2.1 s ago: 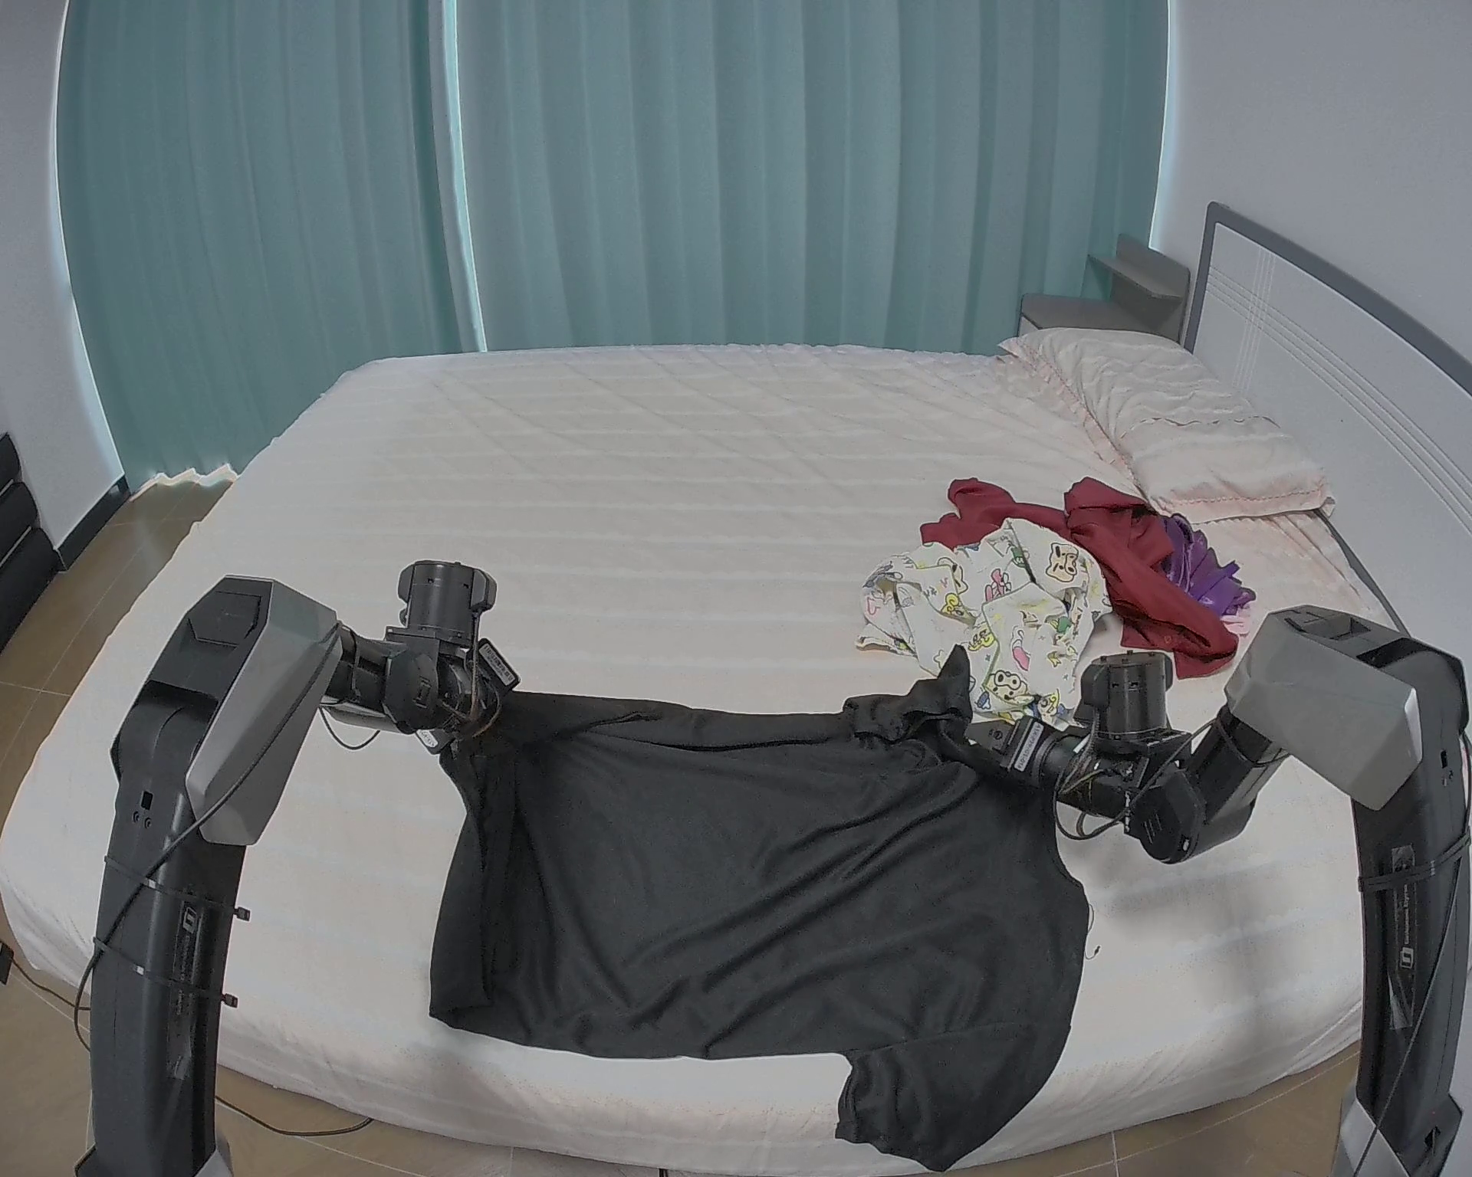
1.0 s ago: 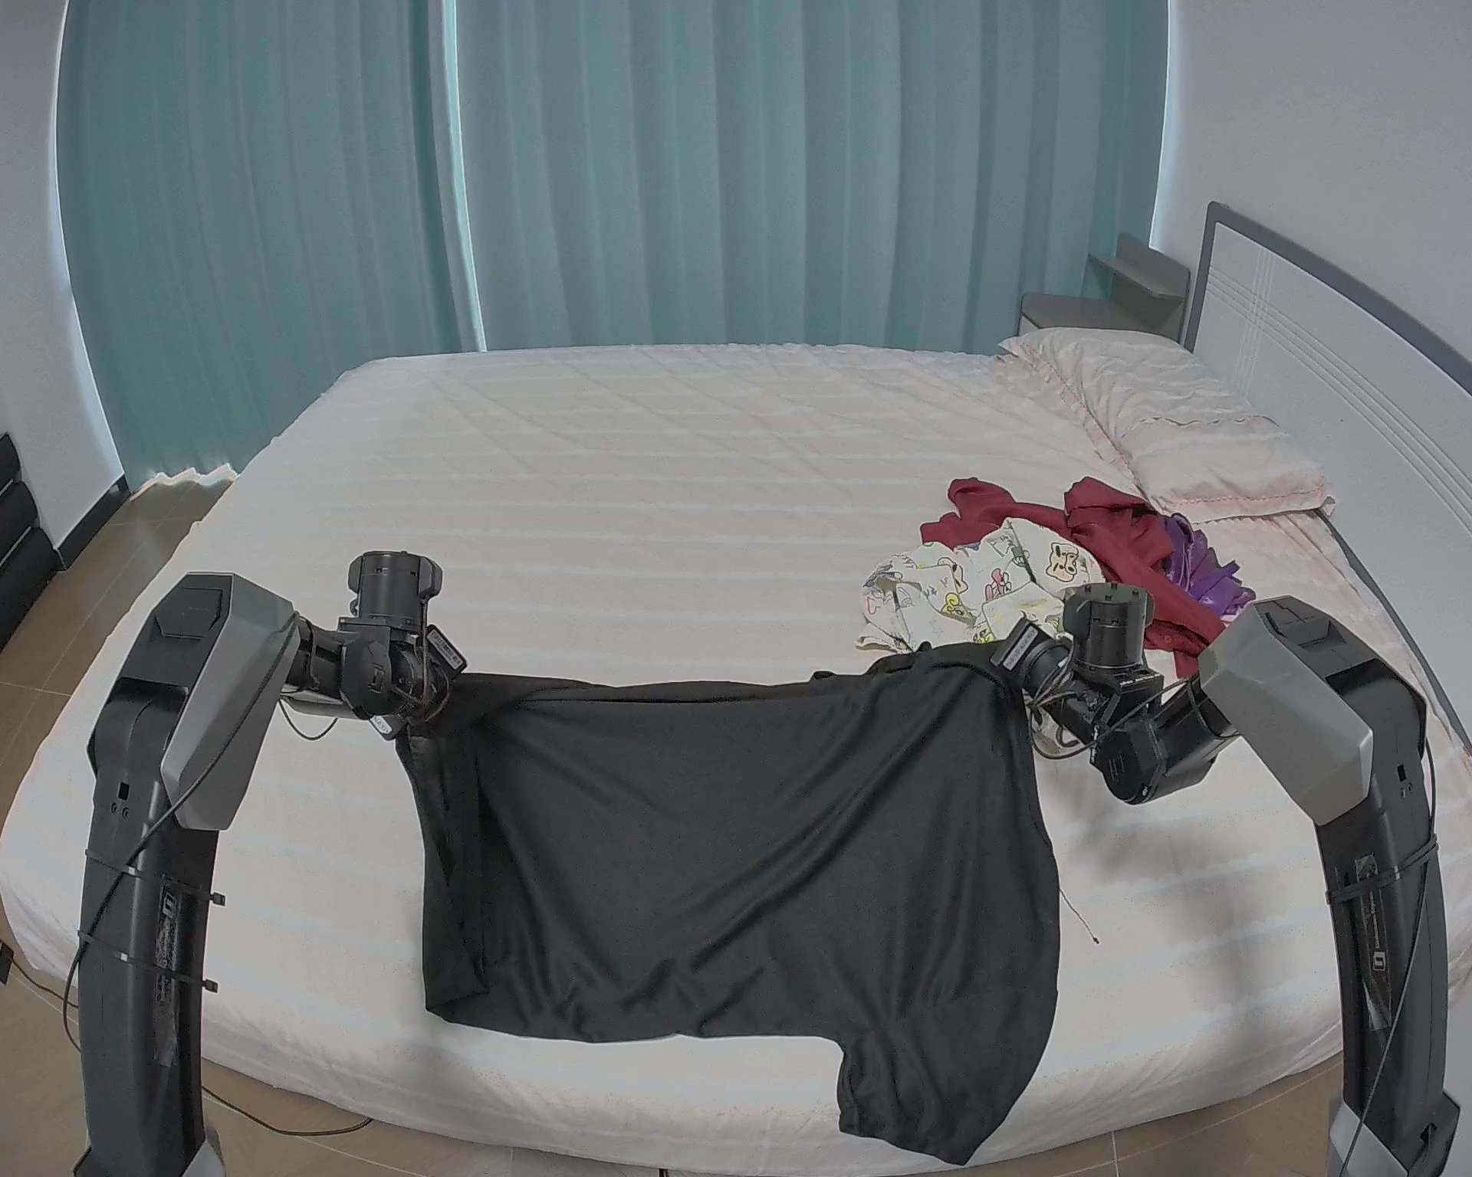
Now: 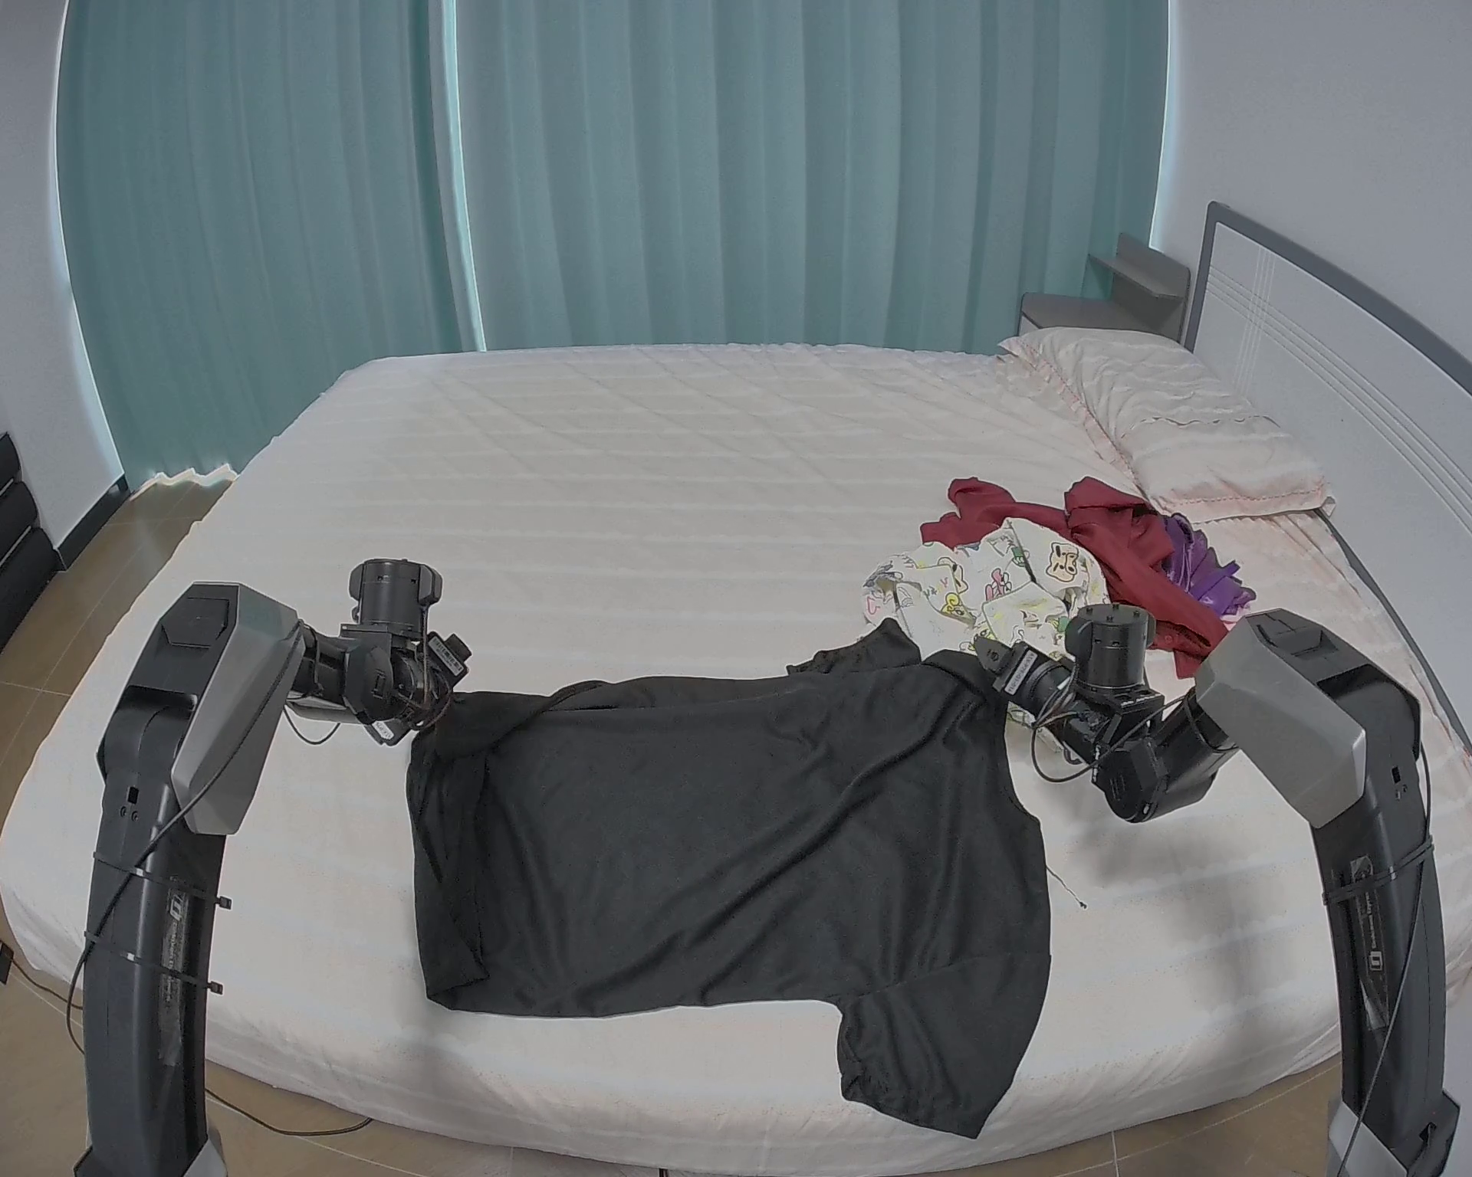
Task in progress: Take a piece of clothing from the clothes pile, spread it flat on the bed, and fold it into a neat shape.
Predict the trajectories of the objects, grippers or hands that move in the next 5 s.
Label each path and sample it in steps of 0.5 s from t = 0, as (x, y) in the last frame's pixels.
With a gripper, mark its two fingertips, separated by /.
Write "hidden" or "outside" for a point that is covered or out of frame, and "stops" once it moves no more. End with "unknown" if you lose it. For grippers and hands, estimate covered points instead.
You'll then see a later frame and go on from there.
black T-shirt: (750, 855) (750, 837) (750, 820) (747, 814) stops
robot's left gripper: (396, 721)/(457, 661) (382, 793)/(449, 729) (384, 961)/(465, 903) (417, 930)/(500, 877) (401, 916)/(492, 884) (300, 935)/(390, 916) (258, 952)/(345, 934) (326, 945)/(408, 906) (338, 944)/(421, 902) (358, 922)/(438, 883) (405, 917)/(410, 914)
robot's right gripper: (990, 641)/(1056, 682) (1033, 690)/(1101, 733) (1028, 792)/(1100, 832) (1006, 831)/(1079, 869) (995, 829)/(1069, 867) (996, 826)/(1070, 864) (989, 831)/(1064, 868) (978, 845)/(1054, 880) (962, 893)/(1040, 922) (957, 910)/(1036, 937) (965, 907)/(1034, 928)

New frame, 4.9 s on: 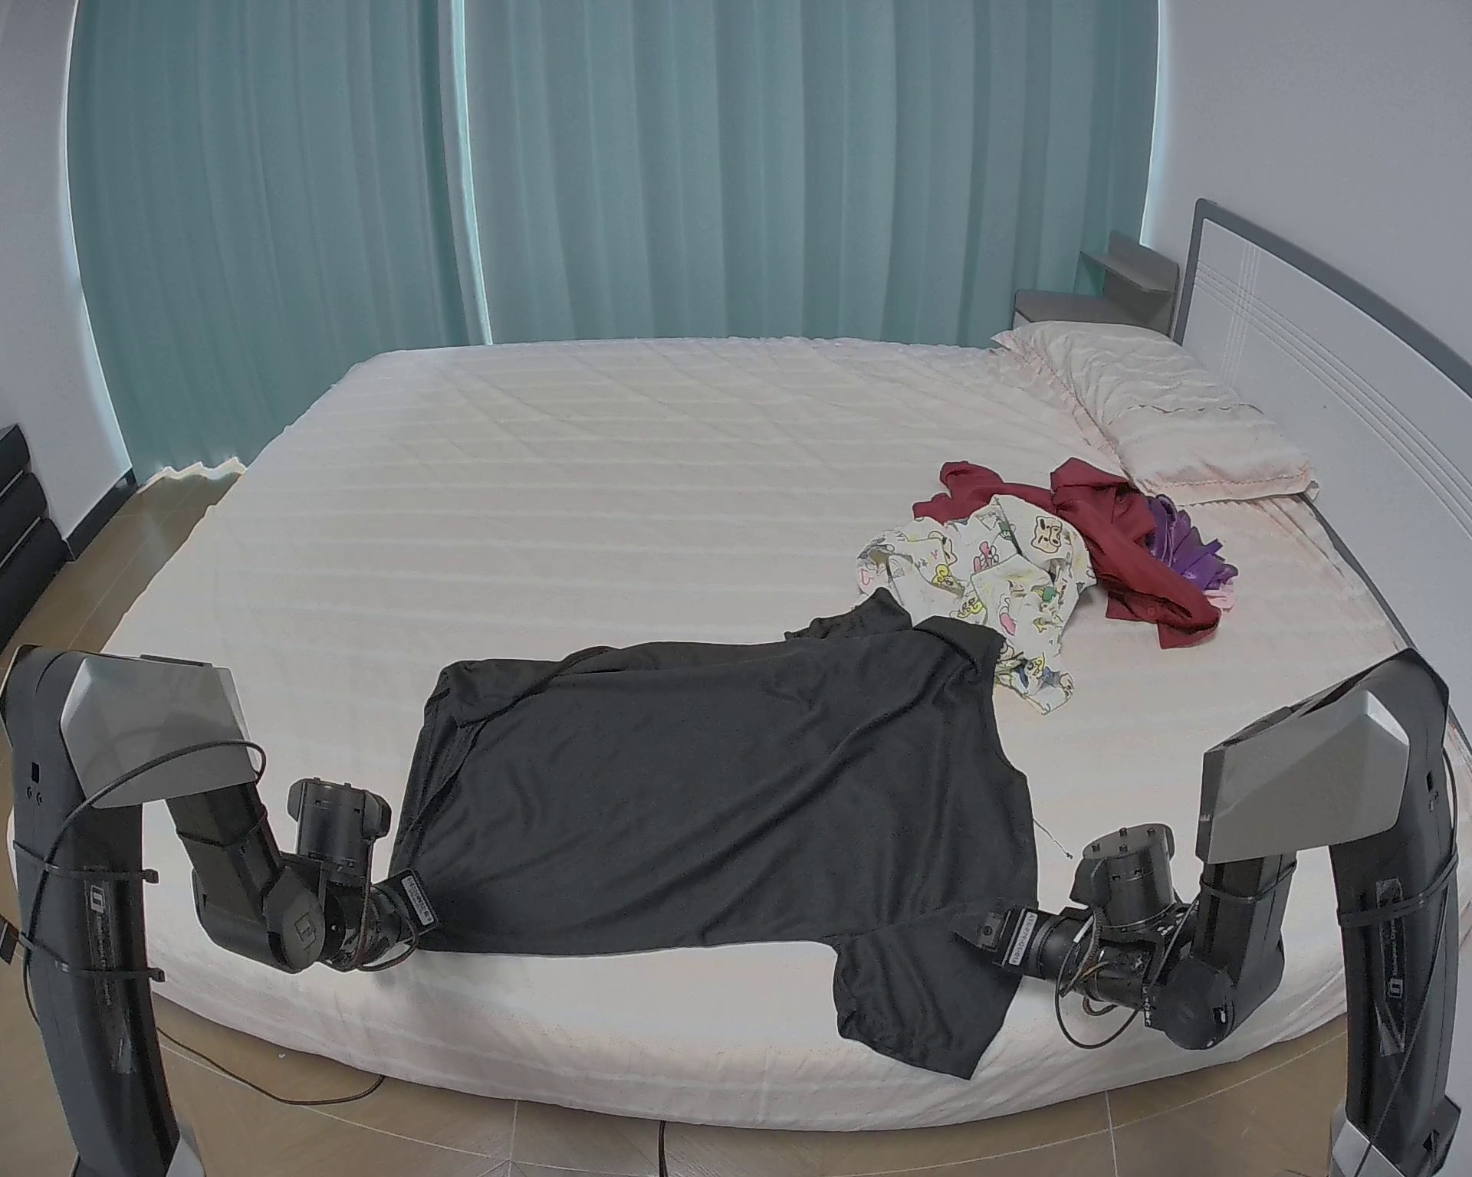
black T-shirt: (738, 809) (738, 804) (738, 799) (738, 795) (738, 795) (739, 800) (740, 823) (739, 835) (738, 837) (738, 837) (774, 838)
robot's left gripper: (404, 920)/(412, 916) (401, 918)/(407, 915) (401, 920)/(407, 917) (401, 920)/(407, 917) (401, 922)/(407, 919) (401, 924)/(407, 921) (388, 960)/(394, 958) (377, 984)/(403, 978) (330, 960)/(417, 934) (329, 934)/(412, 900) (324, 928)/(405, 892)
robot's right gripper: (959, 917)/(1039, 939) (1006, 877)/(1011, 879) (980, 846)/(1046, 860) (983, 888)/(1062, 904) (949, 987)/(1033, 988) (998, 1015)/(1003, 1014) (1027, 1066)/(1033, 1064) (986, 1085)/(1059, 1064) (989, 1047)/(1075, 1029) (992, 1038)/(1077, 1023) (995, 1026)/(1080, 1013)

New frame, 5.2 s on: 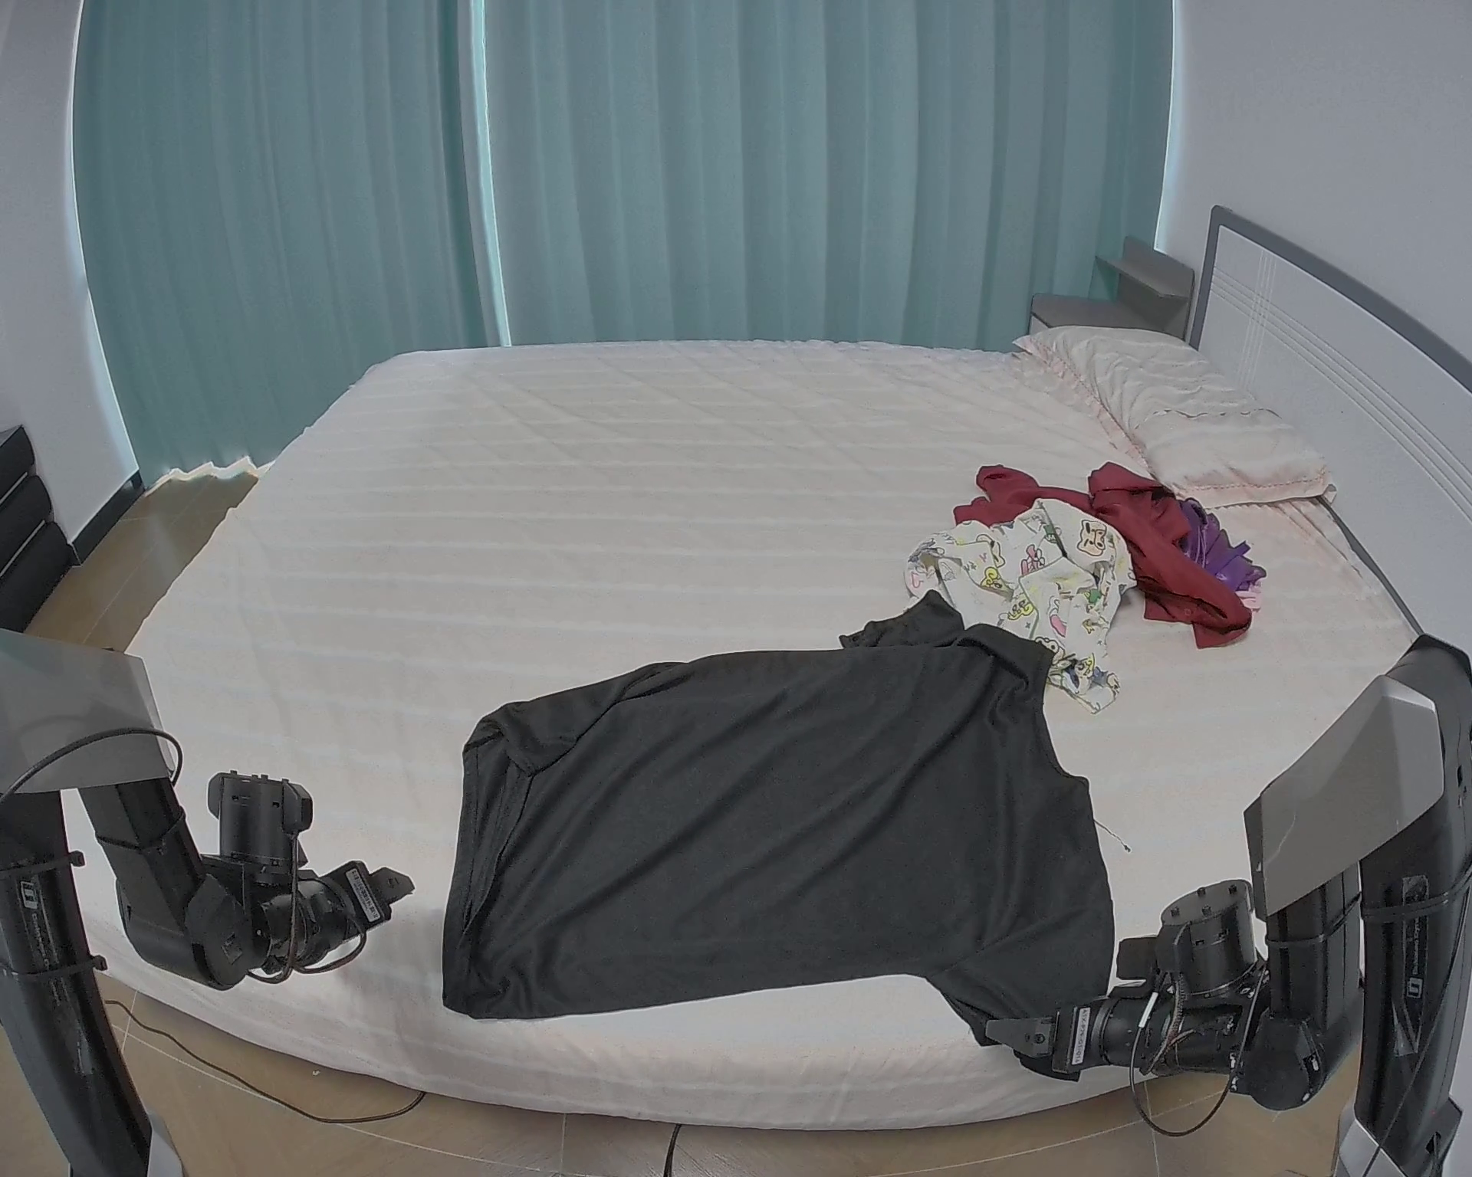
black T-shirt: (798, 839) (797, 864) (796, 889) (810, 900) (827, 907) (830, 916) (830, 925) (830, 931) (829, 930) (826, 924) (821, 911)
robot's left gripper: (328, 926)/(406, 885) (334, 920)/(410, 874) (335, 918)/(412, 873) (339, 917)/(415, 873) (341, 917)/(417, 872) (347, 889)/(420, 839) (430, 845)/(502, 782) (510, 856)/(589, 802) (529, 843)/(580, 812) (506, 748)/(511, 744) (474, 694)/(477, 690)
robot's right gripper: (995, 1022)/(1080, 1010) (997, 1017)/(1081, 1005) (997, 1014)/(1081, 1003) (997, 1013)/(1081, 1002) (995, 1013)/(1079, 1002) (992, 998)/(1076, 988) stops

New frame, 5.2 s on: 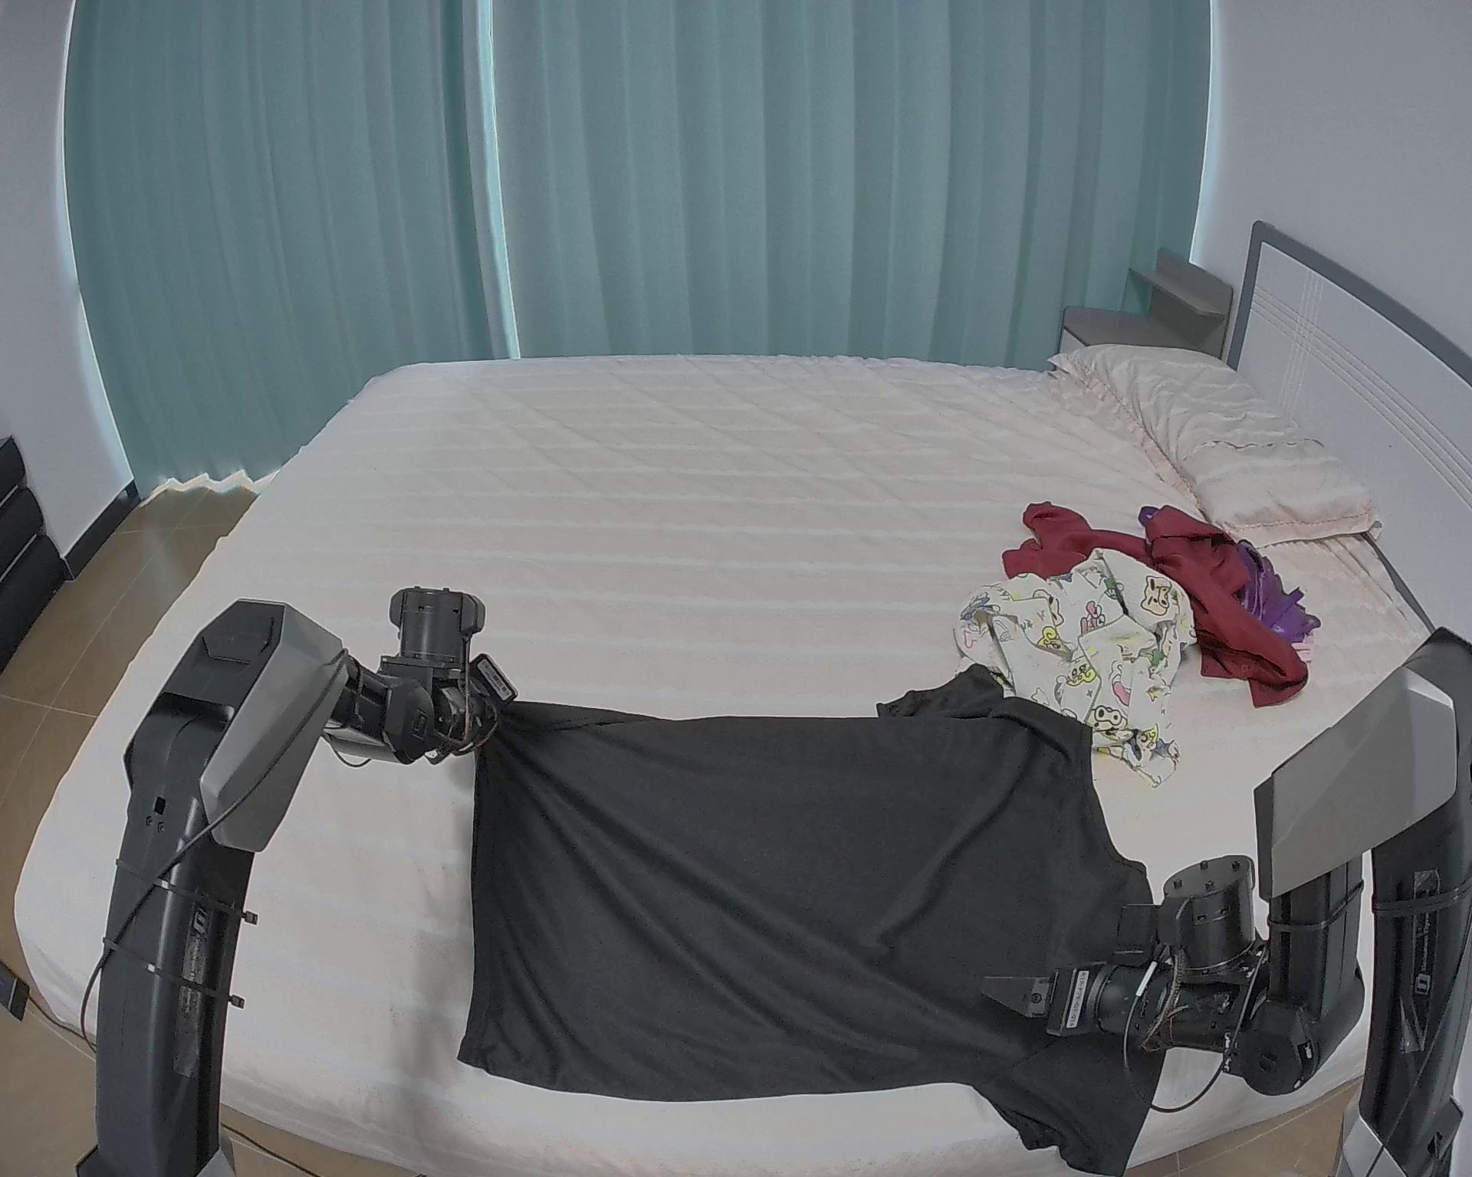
black T-shirt: (819, 906) (819, 906) (819, 906) (819, 906) (819, 906) (819, 906) (819, 906) (806, 888) (790, 879) stops
robot's left gripper: (474, 708)/(478, 705) (441, 748)/(503, 696) (422, 788)/(488, 729) (412, 795)/(477, 732) (414, 768)/(478, 705) (447, 762)/(509, 705) (481, 737)/(486, 733) (456, 718)/(461, 714) (411, 668)/(416, 664) (401, 743)/(461, 688) (384, 774)/(445, 711)
robot's right gripper: (991, 981)/(1073, 978) (1021, 858)/(1094, 879) (1031, 712)/(1098, 748) (1012, 683)/(1082, 714) (1024, 711)/(1093, 740) (1058, 735)/(1062, 737) (1068, 717)/(1071, 719) (1076, 696)/(1080, 698) (1079, 691)/(1082, 694) (1035, 690)/(1095, 730) (1069, 705)/(1131, 749)

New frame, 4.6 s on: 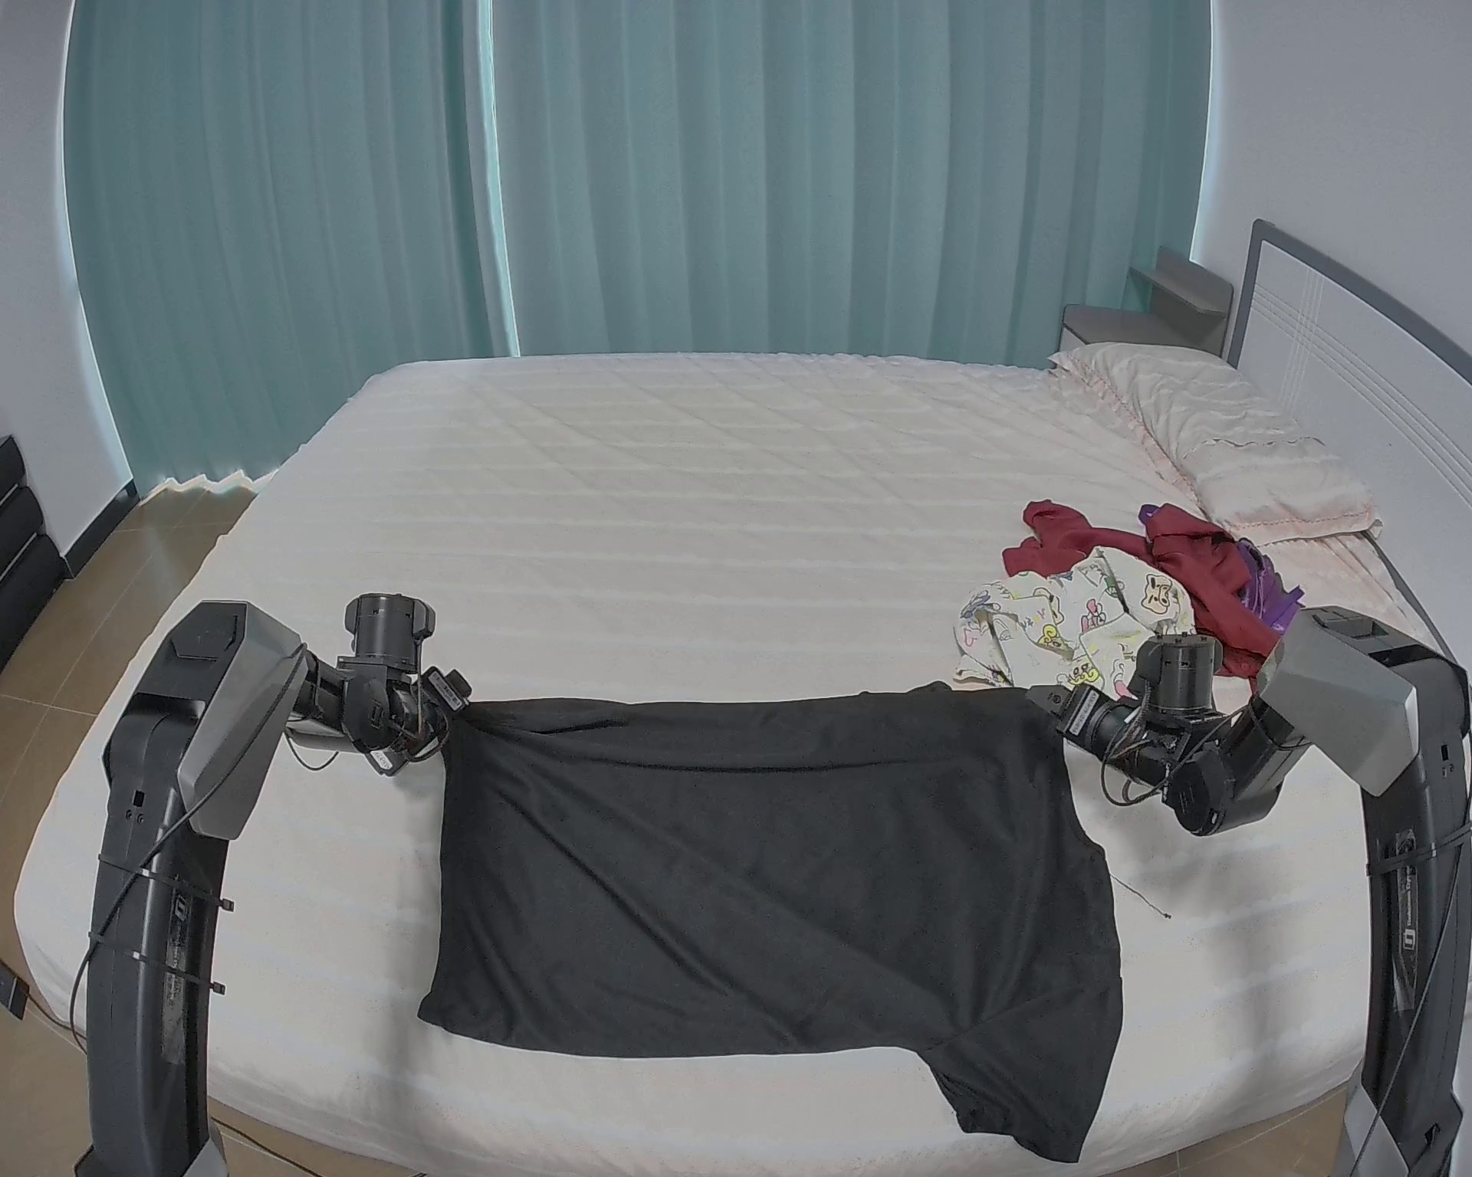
black T-shirt: (784, 885) (784, 885) (784, 869) (784, 818) (784, 802) (784, 802) (773, 805) stops
robot's left gripper: (400, 753)/(461, 697) (382, 796)/(444, 731) (384, 917)/(450, 847) (402, 942)/(473, 876) (418, 922)/(491, 860) (457, 913)/(464, 908) (414, 936)/(419, 933) stops
robot's right gripper: (1041, 691)/(1102, 732) (1072, 713)/(1133, 759) (1065, 804)/(1126, 858) (1056, 841)/(1114, 900) (1049, 837)/(1107, 895) (1043, 873)/(1110, 917) (1035, 982)/(1117, 994) (1024, 995)/(1063, 999) (1057, 951)/(1062, 951) (1078, 907)/(1082, 908) (1032, 910)/(1102, 917)

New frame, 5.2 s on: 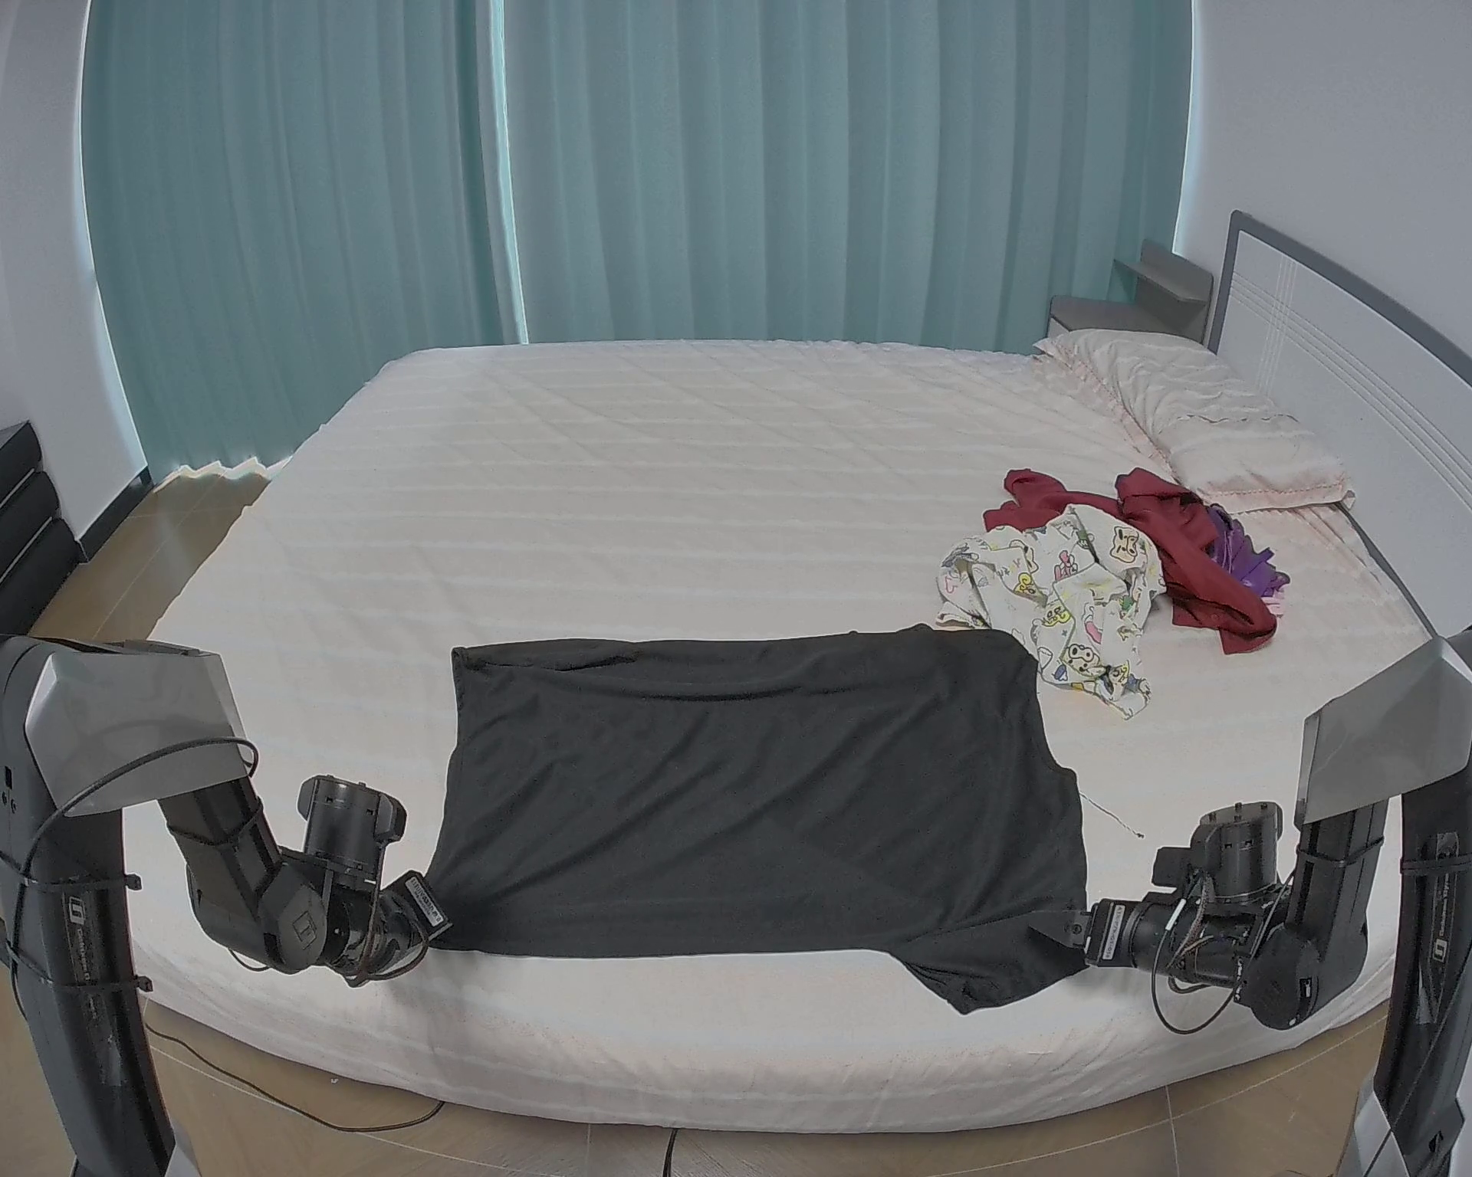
black T-shirt: (768, 800) (768, 800) (768, 800) (766, 815) (764, 834) (761, 853) (758, 882) (751, 917) (752, 917) (752, 889) (752, 869)
robot's left gripper: (415, 932)/(420, 929) (415, 933)/(420, 930) (415, 933)/(420, 930) (413, 919)/(417, 915) (398, 950)/(403, 948) (383, 1007)/(389, 1007) (375, 1049)/(381, 1049) (362, 1094)/(368, 1095) (359, 1077)/(365, 1078) (361, 1012)/(367, 1012) (349, 956)/(354, 955)
robot's right gripper: (1035, 916)/(1110, 921) (1016, 959)/(1090, 949) (1048, 963)/(1059, 961) (1076, 1003)/(1080, 1002) (1093, 1038)/(1097, 1037) (1104, 1083)/(1108, 1081) (1119, 1113)/(1123, 1110) (1131, 1139)/(1135, 1137) (1128, 1102)/(1132, 1099) (1124, 974)/(1128, 973) (1112, 891)/(1115, 890)

